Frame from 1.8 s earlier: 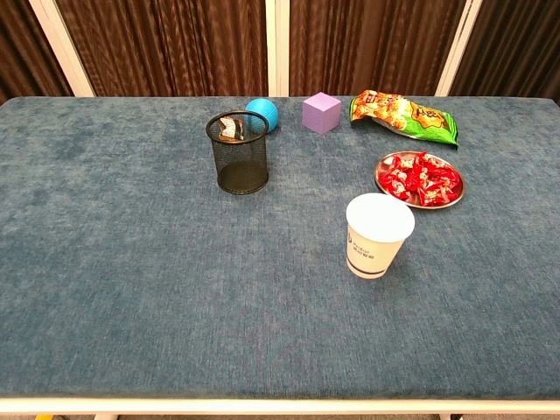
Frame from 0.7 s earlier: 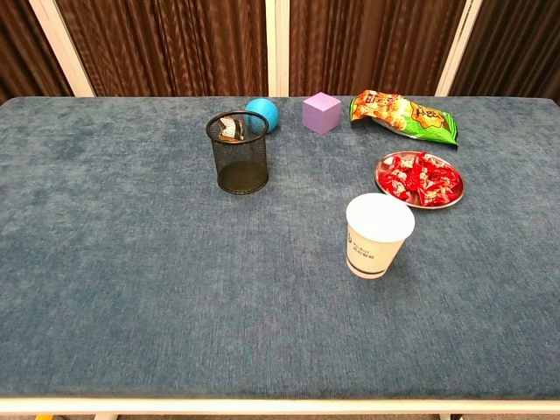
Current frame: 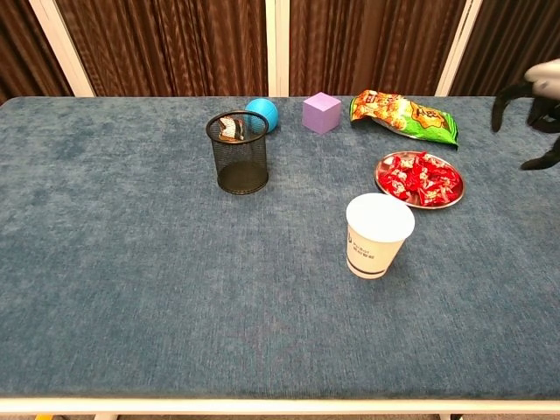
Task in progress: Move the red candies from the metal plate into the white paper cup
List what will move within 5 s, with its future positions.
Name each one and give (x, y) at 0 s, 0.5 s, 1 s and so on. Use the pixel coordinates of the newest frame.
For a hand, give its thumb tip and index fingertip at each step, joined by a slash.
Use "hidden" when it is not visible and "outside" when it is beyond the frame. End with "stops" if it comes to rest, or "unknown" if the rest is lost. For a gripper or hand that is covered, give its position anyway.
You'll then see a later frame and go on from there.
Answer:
red wrapped candy: (432, 193) (432, 193) (432, 193) (431, 195) (423, 178) (404, 192) (384, 216) (374, 246) stops
five-fingered robot hand: (522, 167)/(495, 130) (466, 202)/(446, 175) (441, 204)/(427, 181) (435, 205)/(426, 186) (433, 183)/(423, 168) (410, 200)/(398, 184) (391, 215)/(368, 192) (420, 189)/(387, 157) (423, 185)/(404, 160) (408, 195)/(394, 175) (402, 193)/(392, 175)

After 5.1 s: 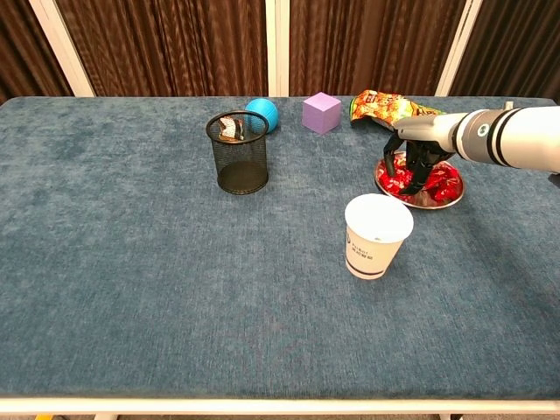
red wrapped candy: (395, 186) (396, 171) (393, 142) (386, 199) (389, 204) (375, 235) (372, 244) stops
red wrapped candy: (421, 180) (423, 180) (423, 180) (423, 180) (423, 180) hidden (423, 180) (423, 180) (425, 182) (425, 179) (402, 178)
five-fingered robot hand: (401, 192)/(392, 175) (399, 179)/(398, 165) (396, 153)/(397, 132) (390, 210)/(391, 192) (393, 214)/(394, 195) (397, 228)/(351, 184) (422, 178)/(379, 136) (441, 175)/(418, 151) (436, 187)/(423, 168) (428, 189)/(420, 172) (409, 187)/(399, 170)

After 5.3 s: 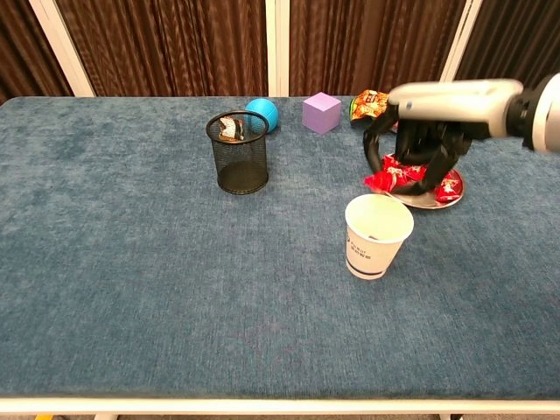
red wrapped candy: (380, 181) (363, 213) (371, 227) stops
red wrapped candy: (392, 174) (392, 174) (392, 174) (392, 174) (391, 174) (387, 168) (379, 157) (379, 200) (388, 232) stops
five-fingered robot hand: (393, 191)/(378, 173) (388, 188)/(365, 179) (414, 154)/(391, 137) (416, 171)/(402, 150) (404, 178)/(395, 163) (396, 173)/(389, 161) (390, 161)/(381, 150) (392, 198)/(375, 187) (403, 199)/(375, 185) (447, 151)/(423, 129) (464, 183)/(447, 168)

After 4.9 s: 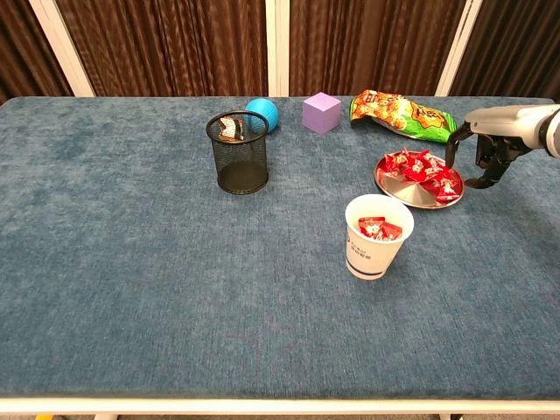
red wrapped candy: (448, 190) (447, 192) (421, 190) (422, 194) (421, 195) (421, 182) (390, 181) (371, 211) (365, 231) stops
red wrapped candy: (438, 174) (430, 178) (402, 180) (394, 183) stops
red wrapped candy: (417, 170) (413, 170) (393, 173) stops
red wrapped candy: (425, 162) (423, 161) (406, 160) (406, 161) (407, 160) (407, 160) (407, 160) hidden hidden (407, 160) (407, 160)
five-fingered robot hand: (466, 183)/(449, 167) (456, 186)/(441, 170) (431, 190)/(416, 173) (434, 189)/(418, 174) (427, 198)/(411, 186) (423, 187)/(416, 175) (400, 186)/(388, 171) (391, 199)/(370, 185) (406, 188)/(382, 175) (416, 170)/(399, 162) (406, 187)/(392, 180)

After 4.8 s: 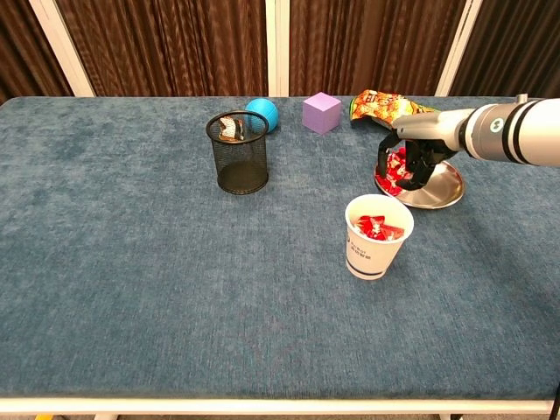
red wrapped candy: (391, 183) (396, 183) (399, 184) (401, 186) (398, 174) (382, 159) (371, 206) (371, 221) stops
red wrapped candy: (396, 171) (394, 172) (393, 173) (392, 174) (393, 174) (394, 174) (394, 174) (396, 173) (396, 173) (397, 174) (406, 178)
five-fingered robot hand: (397, 183)/(382, 177) (415, 190)/(401, 181) (414, 187)/(400, 174) (408, 190)/(398, 175) (404, 180)/(395, 165) (390, 166)/(378, 151) (383, 210)/(366, 196) (407, 169)/(380, 150) (427, 153)/(411, 141) (417, 169)/(403, 160) (422, 181)/(407, 165)

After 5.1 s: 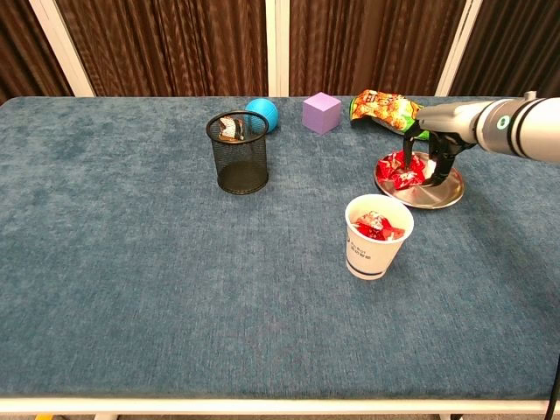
red wrapped candy: (408, 178) (405, 179) (400, 167) (385, 177) (372, 207) (367, 225) stops
five-fingered robot hand: (423, 184)/(408, 166) (411, 187)/(402, 172) (406, 173)/(396, 162) (395, 184)/(379, 171) (390, 199)/(365, 186) (406, 166)/(378, 152) (422, 150)/(404, 136) (398, 171)/(383, 158) (409, 179)/(394, 164) (411, 181)/(400, 165) (404, 178)/(396, 165)

